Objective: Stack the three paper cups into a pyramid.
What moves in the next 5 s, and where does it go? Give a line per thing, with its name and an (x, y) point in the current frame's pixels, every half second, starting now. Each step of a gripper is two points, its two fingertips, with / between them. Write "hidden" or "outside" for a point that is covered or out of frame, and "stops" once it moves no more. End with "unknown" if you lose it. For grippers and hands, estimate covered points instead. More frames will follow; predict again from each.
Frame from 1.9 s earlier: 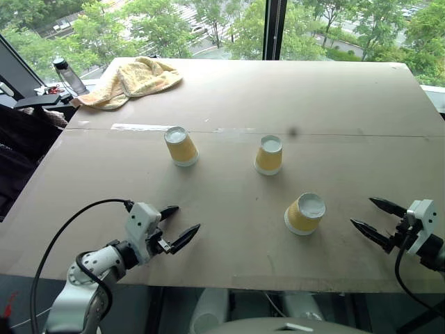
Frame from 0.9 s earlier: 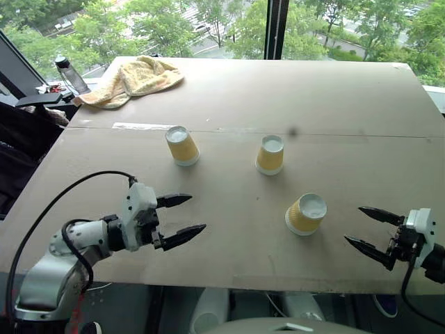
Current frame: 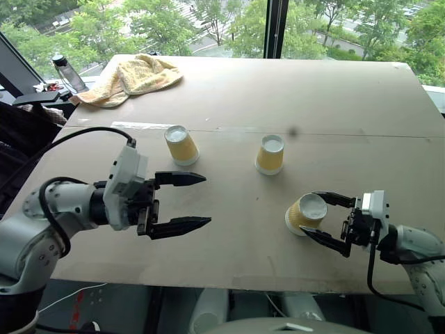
yellow paper cup: (305, 214) (305, 212) (308, 204) (304, 200) stops
yellow paper cup: (269, 155) (269, 155) (269, 155) (265, 155) (264, 153) (265, 151) (264, 150) (263, 165) (267, 182) (268, 186) (268, 191)
left gripper: (207, 179)/(211, 219) (203, 180)/(208, 220) (204, 184)/(208, 225) (202, 178)/(208, 218) (173, 159)/(187, 192) (155, 155)/(173, 185) (154, 154)/(173, 184) (158, 155)/(175, 186) (163, 156)/(179, 188) stops
right gripper: (311, 193)/(299, 226) (309, 191)/(300, 214) (314, 184)/(302, 212) (331, 156)/(312, 184) (292, 132)/(272, 154) (274, 130)/(255, 152) (269, 132)/(254, 149) (265, 143)/(255, 169) (268, 162)/(260, 188) (268, 166)/(260, 191) (269, 164)/(258, 196)

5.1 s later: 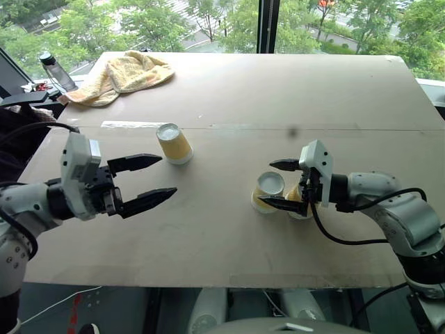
yellow paper cup: (175, 144) (177, 143) (181, 141) (185, 136) (186, 133) (186, 135) (184, 137) (181, 137) (181, 137) (181, 137) (195, 135)
left gripper: (163, 158)/(177, 189) (161, 134)/(186, 154) (159, 133)/(191, 141) (163, 125)/(193, 127) (168, 122)/(197, 120) (169, 120)/(198, 127) (164, 121)/(195, 131) (163, 120)/(194, 126) (165, 120)/(196, 124) (167, 120)/(197, 122) (182, 119)/(208, 122)
right gripper: (269, 164)/(257, 198) (284, 138)/(273, 175) (306, 136)/(296, 174) (306, 139)/(295, 176) (309, 138)/(296, 173) (311, 139)/(296, 172) (311, 141)/(297, 173) (312, 140)/(297, 173) (312, 137)/(296, 170) (314, 134)/(297, 166) (320, 135)/(303, 165)

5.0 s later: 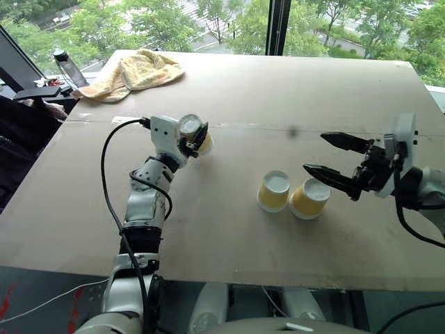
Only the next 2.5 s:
yellow paper cup: (195, 135) (280, 141) (302, 167) (301, 170) (305, 175) (304, 175)
left gripper: (182, 119)/(208, 122) (282, 115)/(304, 139) (308, 141)/(326, 171) (311, 141)/(323, 175) (297, 149)/(305, 186) (291, 127)/(300, 164)
right gripper: (320, 135)/(303, 165) (395, 180)/(383, 214) (404, 181)/(392, 218) (403, 180)/(389, 217) (397, 176)/(385, 214) (394, 177)/(382, 214)

